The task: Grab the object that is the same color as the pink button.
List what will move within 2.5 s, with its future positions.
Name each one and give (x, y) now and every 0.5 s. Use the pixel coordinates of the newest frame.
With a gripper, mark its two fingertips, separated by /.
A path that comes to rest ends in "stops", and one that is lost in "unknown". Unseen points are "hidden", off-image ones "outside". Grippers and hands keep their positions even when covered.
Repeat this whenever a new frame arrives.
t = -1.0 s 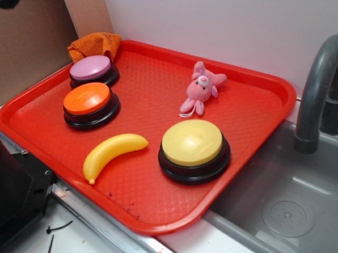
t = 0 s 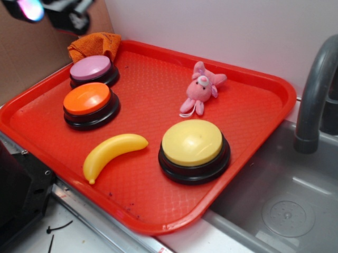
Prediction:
pink plush bunny: (202, 87) (202, 87) (202, 87) (202, 88) (191, 79) (164, 54)
robot's right gripper: (44, 24)/(81, 32) (123, 55)/(165, 53) (173, 74)/(213, 71) (192, 88)/(229, 88) (193, 90)/(215, 92) (168, 59)/(187, 65)

